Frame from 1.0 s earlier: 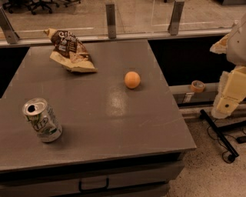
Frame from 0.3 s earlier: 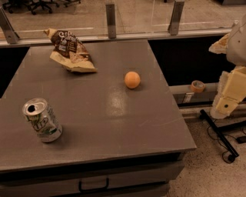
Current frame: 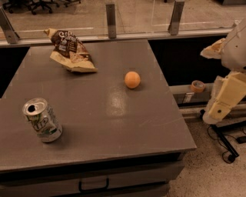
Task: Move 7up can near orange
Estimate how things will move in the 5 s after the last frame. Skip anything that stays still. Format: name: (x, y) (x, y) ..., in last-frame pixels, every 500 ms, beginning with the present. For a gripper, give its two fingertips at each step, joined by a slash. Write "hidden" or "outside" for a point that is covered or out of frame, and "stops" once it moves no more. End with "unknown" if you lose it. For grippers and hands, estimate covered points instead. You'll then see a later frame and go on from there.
7up can: (43, 120) (43, 120) (43, 120) (43, 120) (43, 120) (43, 120) (43, 120) (43, 120) (43, 120) (44, 116) (62, 112)
robot gripper: (201, 54)/(207, 120) (177, 70)/(184, 138) (147, 84)/(153, 153) (140, 84)/(144, 153) (129, 90)/(122, 159) (111, 90)/(95, 153) (94, 91)/(73, 152) (78, 93)/(54, 153) (60, 95)/(37, 148) (49, 102)/(35, 134) (64, 102)/(52, 126)

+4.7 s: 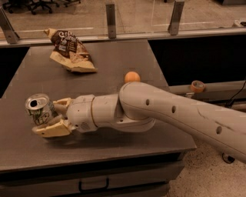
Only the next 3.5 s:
7up can: (44, 115) (71, 110) (102, 100) (126, 90) (138, 85) (143, 84) stops
robot gripper: (45, 105)/(34, 130) (73, 101)/(61, 124) (106, 93)/(91, 113) (130, 84)/(115, 104) (142, 81)/(127, 97) (146, 80)/(130, 93) (145, 82)/(128, 93) (163, 78)/(125, 104)

